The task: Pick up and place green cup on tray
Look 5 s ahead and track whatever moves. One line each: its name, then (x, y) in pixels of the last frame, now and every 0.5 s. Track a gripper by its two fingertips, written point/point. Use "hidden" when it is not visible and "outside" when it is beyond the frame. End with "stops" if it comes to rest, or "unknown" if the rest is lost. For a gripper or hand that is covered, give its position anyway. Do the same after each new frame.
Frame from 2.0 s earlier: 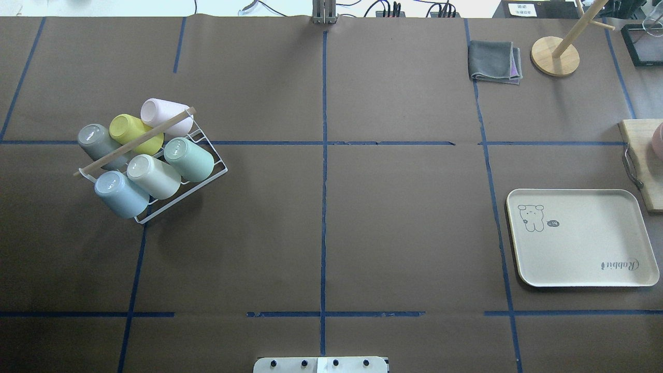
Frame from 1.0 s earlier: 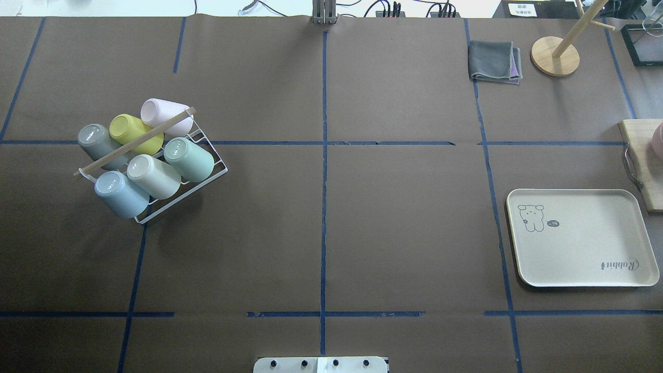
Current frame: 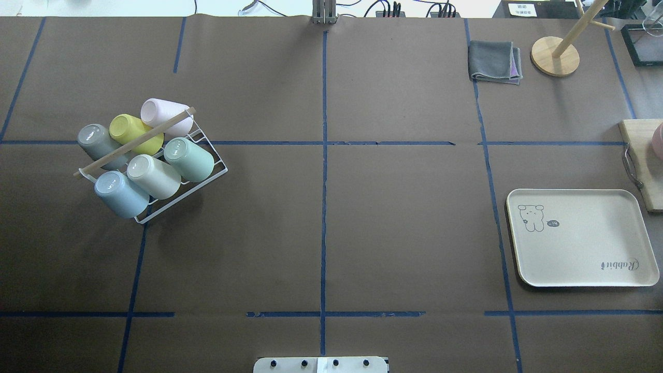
cream rabbit tray: (582, 237) (582, 237) (582, 237) (582, 237) (582, 237) (582, 237) (583, 242) (572, 241) (532, 233) (463, 223) (372, 214)
robot's right gripper: outside outside (654, 228)/outside (642, 231)/outside (632, 229)/outside (629, 227)/(654, 228) (632, 230)/(649, 230) (635, 233)/(637, 233) (598, 229)/(600, 229) (523, 217)/(525, 218) (437, 212)/(439, 212)

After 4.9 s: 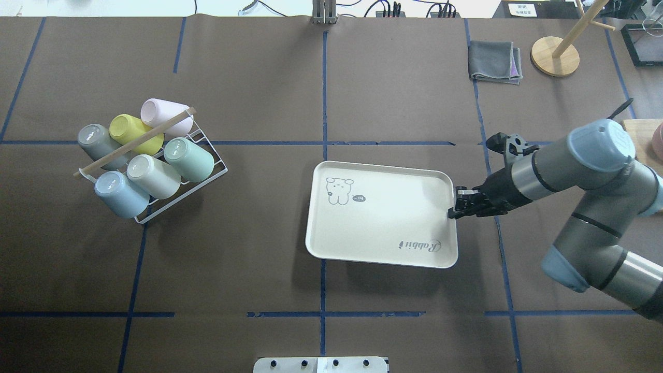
cream rabbit tray: (382, 213) (328, 219) (318, 233) stops
robot's left gripper: outside outside outside outside outside outside outside (28, 112)/(52, 151) (98, 109)/(119, 153) (142, 105)/(160, 154) (176, 114)/(170, 162)
robot's right gripper: (450, 214)/(452, 214) (395, 219)/(397, 220) (387, 229)/(389, 230) (391, 229)/(393, 229) (390, 228)/(394, 229) (383, 219)/(412, 224) (415, 196)/(450, 205) (435, 192)/(470, 202) (446, 189)/(481, 200) (459, 188)/(494, 199) (482, 170)/(517, 184)

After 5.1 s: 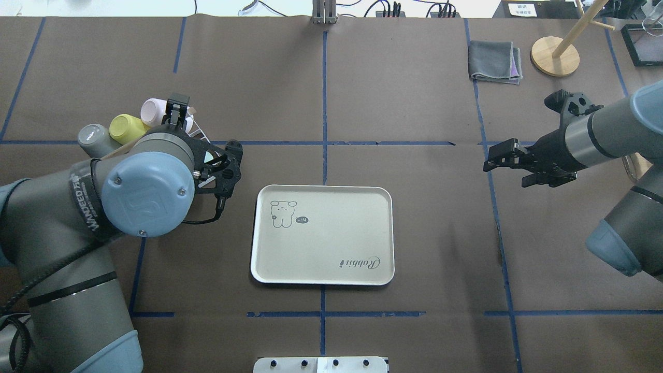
robot's left gripper: (178, 112)/(168, 159) (195, 118)/(165, 152) (209, 137)/(174, 164) (215, 147)/(180, 172) (218, 151)/(183, 174) (220, 150)/(185, 172) (214, 147)/(180, 170) (211, 147)/(177, 170) stops
robot's right gripper: (485, 169)/(520, 183) (508, 166)/(543, 182) (518, 171)/(553, 187) stops

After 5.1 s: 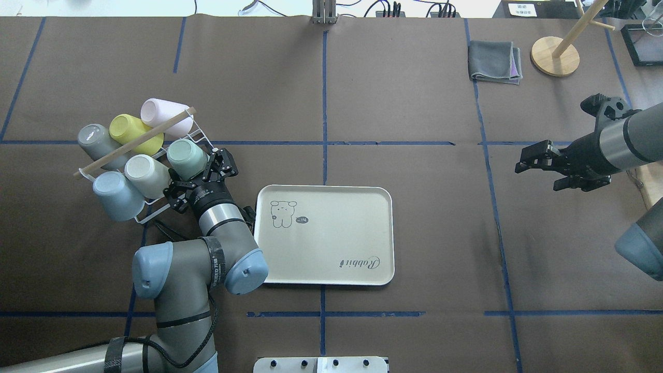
green cup: (187, 160) (187, 159) (186, 158) (185, 154) (177, 143) (168, 138) (200, 153) (250, 165) (293, 180) (318, 195) (325, 207)
robot's left gripper: (206, 147)/(173, 170) (207, 147)/(174, 170) (204, 147)/(173, 168) (202, 145)/(176, 163) (196, 133)/(172, 152) (183, 121)/(161, 145) (199, 135)/(197, 167) (245, 148)/(264, 177) (288, 169)/(314, 190) (308, 186)/(334, 203) (317, 199)/(342, 215)
robot's right gripper: (517, 170)/(553, 186) (517, 170)/(552, 186) (516, 170)/(552, 186) (516, 170)/(552, 186) (516, 171)/(551, 187) (515, 170)/(550, 186) (521, 165)/(556, 182) (549, 143)/(584, 162) (604, 146)/(641, 160) outside outside

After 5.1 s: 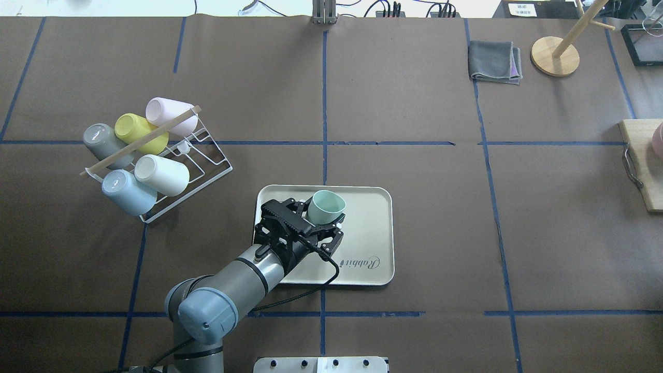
green cup: (325, 208) (322, 206) (324, 214) (328, 217) stops
robot's left gripper: (317, 199)/(341, 215) (312, 197)/(337, 212) (315, 205)/(340, 219) (319, 208)/(344, 222) (319, 210)/(346, 225) (318, 212)/(346, 228) (317, 213)/(347, 229) (318, 213)/(347, 229) (320, 213)/(349, 229) (317, 211)/(347, 228) (314, 210)/(347, 228)

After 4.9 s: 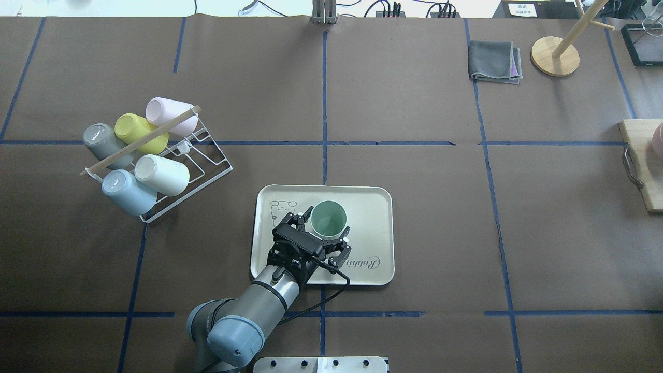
robot's left gripper: (314, 210)/(346, 228) (317, 204)/(353, 225) (325, 181)/(364, 206) (306, 126)/(349, 155) (246, 85)/(291, 115) (148, 49)/(194, 79) (12, 70)/(61, 86) outside outside outside outside

